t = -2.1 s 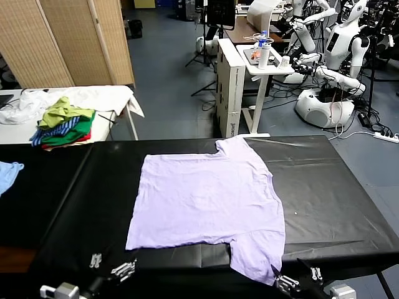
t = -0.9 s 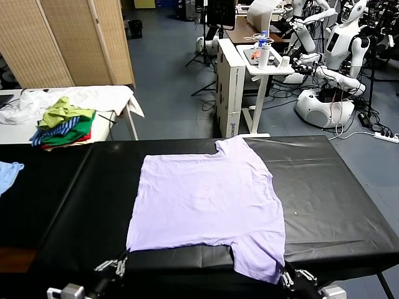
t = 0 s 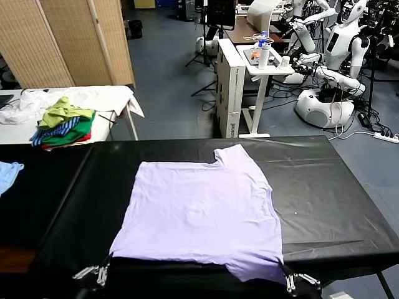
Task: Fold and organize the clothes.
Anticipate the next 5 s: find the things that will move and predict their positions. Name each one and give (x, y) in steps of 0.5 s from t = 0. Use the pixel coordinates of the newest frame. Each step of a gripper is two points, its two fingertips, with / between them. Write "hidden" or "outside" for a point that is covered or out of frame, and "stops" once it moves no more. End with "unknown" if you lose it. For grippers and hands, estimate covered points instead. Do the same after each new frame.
lavender T-shirt: (206, 214) (204, 200) (201, 194) (198, 191) (199, 190) (199, 190) (199, 190) (198, 192) (195, 198) (190, 210) (188, 214)
robot's left gripper: (114, 249)/(117, 250) (119, 220)/(122, 220) (119, 202)/(121, 202) (119, 203)/(121, 203) (121, 201)/(123, 201) (118, 200)/(128, 201) (107, 209)/(131, 212) (117, 212)/(128, 214) (113, 224)/(116, 224) (105, 245)/(108, 245) (82, 256)/(108, 257)
robot's right gripper: (278, 249)/(276, 250) (269, 209)/(267, 210) (253, 193)/(251, 193) (255, 191)/(253, 192) (259, 193)/(257, 193) (269, 195)/(250, 199) (274, 216)/(252, 223) (263, 224)/(261, 225) (263, 228)/(261, 229) (267, 233)/(259, 237) (277, 232)/(252, 245)

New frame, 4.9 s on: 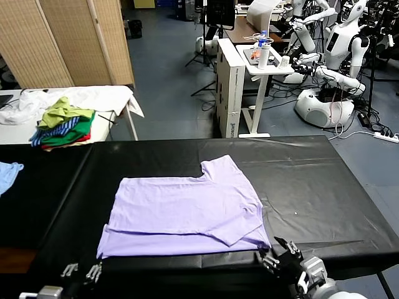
robot's left gripper: (89, 254)/(107, 255) (71, 243)/(101, 243) (90, 237)/(118, 239) (98, 194)/(120, 192) (104, 175)/(124, 173) (112, 177)/(131, 176) (118, 178)/(134, 177) (126, 177)/(129, 177) (123, 173)/(125, 173) (116, 176)/(118, 177) (118, 193)/(120, 194)
robot's right gripper: (277, 234)/(253, 247) (273, 207)/(249, 218) (281, 183)/(257, 192) (267, 172)/(245, 178) (257, 164)/(237, 168) (247, 163)/(228, 167) (242, 166)/(231, 168) (235, 161)/(234, 161) (239, 159)/(237, 159) (248, 169)/(247, 169) (254, 200)/(253, 200)

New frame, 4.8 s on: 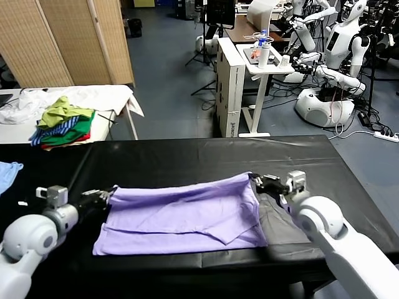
lavender T-shirt: (183, 217) (184, 222) (184, 226) (184, 226) (184, 226) (184, 226) (184, 225) stops
robot's left gripper: (118, 186)/(120, 187) (116, 201)/(118, 202) (115, 209)/(117, 210) (110, 217)/(115, 219) (95, 212)/(120, 217) (103, 201)/(126, 202) (106, 207)/(125, 207) (118, 206)/(121, 206) (115, 199)/(123, 199) (97, 207)/(120, 206) (97, 219)/(119, 216)
robot's right gripper: (256, 186)/(254, 186) (253, 210)/(251, 211) (254, 211)/(252, 212) (258, 212)/(250, 215) (267, 189)/(245, 194) (262, 187)/(241, 190) (254, 192)/(242, 193) (251, 190)/(249, 191) (259, 189)/(240, 191) (265, 189)/(243, 192) (266, 188)/(243, 191)

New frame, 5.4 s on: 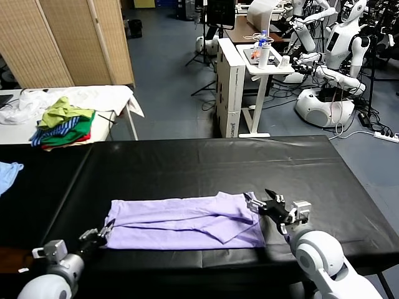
lavender T-shirt: (186, 223) (176, 222) (135, 222) (142, 221) (159, 220) (160, 220) stops
robot's left gripper: (108, 221)/(120, 220) (105, 216)/(108, 216) (55, 208)/(59, 209) (112, 203)/(116, 203) (159, 203)/(162, 202) (178, 206)/(181, 206) (181, 202)/(184, 202) (183, 207)/(205, 206) (147, 187)/(171, 192) (133, 190)/(158, 196) (132, 194)/(157, 200)
robot's right gripper: (265, 187)/(243, 190) (264, 186)/(242, 189) (265, 187)/(242, 190) (276, 191)/(253, 193) (275, 194)/(252, 196) (271, 196)/(249, 198) (266, 199)/(244, 201) (249, 198)/(227, 206) (214, 206)/(199, 231) (194, 226)/(179, 253) (184, 232)/(168, 259)

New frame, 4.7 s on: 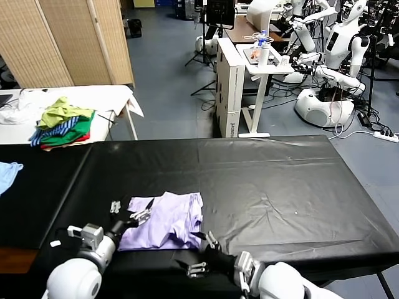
lavender T-shirt: (163, 222) (163, 222) (163, 222) (165, 224) (165, 224) (156, 223) (141, 222) (126, 220) (128, 220) (140, 220) (155, 221)
robot's left gripper: (133, 192)/(157, 198) (132, 194)/(157, 200) (132, 196)/(157, 201) (128, 199)/(152, 203) (123, 207)/(146, 206) (122, 216)/(143, 211) (127, 219)/(142, 214) (122, 213)/(125, 212) (62, 194)/(66, 194) (98, 193)/(102, 193) (173, 200)/(180, 200)
robot's right gripper: (190, 232)/(174, 258) (182, 233)/(172, 249) (193, 239)/(191, 241) (212, 232)/(201, 244) (234, 207)/(213, 224) (241, 200)/(220, 215) (241, 198)/(219, 213) (243, 195)/(221, 208) (240, 196)/(218, 208) (243, 201)/(221, 213) (239, 209)/(217, 220)

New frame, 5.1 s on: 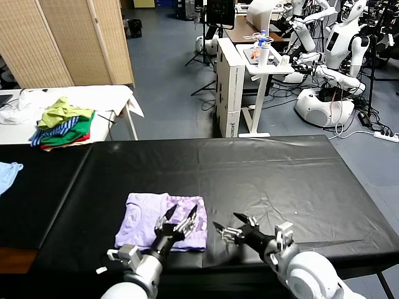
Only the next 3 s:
lavender T-shirt: (162, 223) (163, 224) (167, 224) (177, 223) (187, 223) (195, 222) (195, 222)
robot's left gripper: (177, 204)/(192, 203) (162, 200)/(187, 201) (151, 201)/(176, 201) (144, 202)/(169, 202) (136, 203)/(162, 204) (120, 215)/(147, 217) (108, 234)/(136, 235)
robot's right gripper: (236, 211)/(215, 220) (216, 215)/(195, 220) (205, 220)/(199, 221) (230, 217)/(228, 217) (252, 204)/(231, 211) (266, 197)/(243, 206) (284, 211)/(258, 220)

